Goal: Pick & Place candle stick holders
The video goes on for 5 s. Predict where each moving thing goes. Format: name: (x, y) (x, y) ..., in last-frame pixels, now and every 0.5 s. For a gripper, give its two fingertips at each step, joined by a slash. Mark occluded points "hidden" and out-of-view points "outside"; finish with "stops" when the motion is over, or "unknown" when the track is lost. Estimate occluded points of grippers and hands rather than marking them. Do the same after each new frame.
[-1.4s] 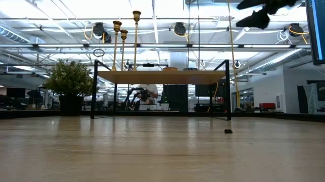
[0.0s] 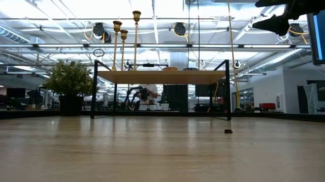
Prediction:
speckled grey candle holder: hidden hidden hidden hidden hidden hidden hidden (66, 64) (151, 32) (183, 14) (196, 22)
robot's left gripper: outside outside outside outside outside outside outside (64, 80)/(90, 72) (145, 45)/(164, 32) (178, 26)/(195, 11) (192, 30)/(209, 21)

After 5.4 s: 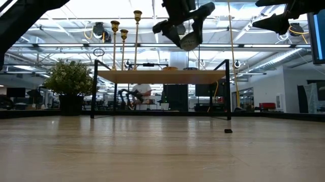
speckled grey candle holder: (190, 41) (188, 44) (188, 52) (186, 59) (184, 64) (185, 65) (186, 65) stops
robot's left gripper: (183, 47)/(200, 42) (181, 51)/(198, 47) (182, 61)/(199, 58) (179, 65)/(196, 61) (176, 70)/(194, 67) (177, 72)/(195, 68) (178, 74)/(196, 69) (178, 74)/(196, 69) (177, 75)/(199, 69) (175, 71)/(197, 65) (175, 53)/(197, 45)

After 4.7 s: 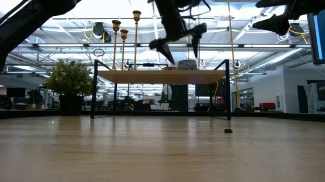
robot's left gripper: (174, 64)/(196, 58) (192, 43)/(214, 30) (200, 40)/(223, 25) (201, 55)/(225, 44) (198, 61)/(221, 51) (192, 64)/(215, 56) (206, 41)/(230, 21) outside outside outside (174, 34)/(197, 15)
robot's right gripper: (253, 8)/(250, 27) (253, 8)/(250, 27) (253, 8)/(250, 27) (253, 8)/(250, 27) (253, 8)/(250, 27) (253, 8)/(250, 27) (253, 8)/(250, 27) (254, 7)/(251, 26) outside/(262, 13) outside/(264, 17) outside/(264, 18)

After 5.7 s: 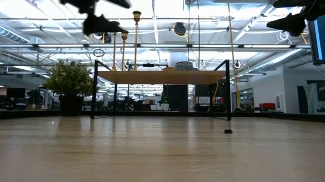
robot's left gripper: (125, 30)/(132, 7) (91, 28)/(87, 6) (79, 39)/(71, 18) (77, 53)/(70, 33) (77, 57)/(72, 40) (77, 59)/(72, 46) stops
robot's right gripper: (270, 7)/(265, 25) (270, 9)/(265, 27) (269, 11)/(265, 30) (253, 32)/(251, 48) (243, 53)/(243, 69) (242, 62)/(243, 77) stops

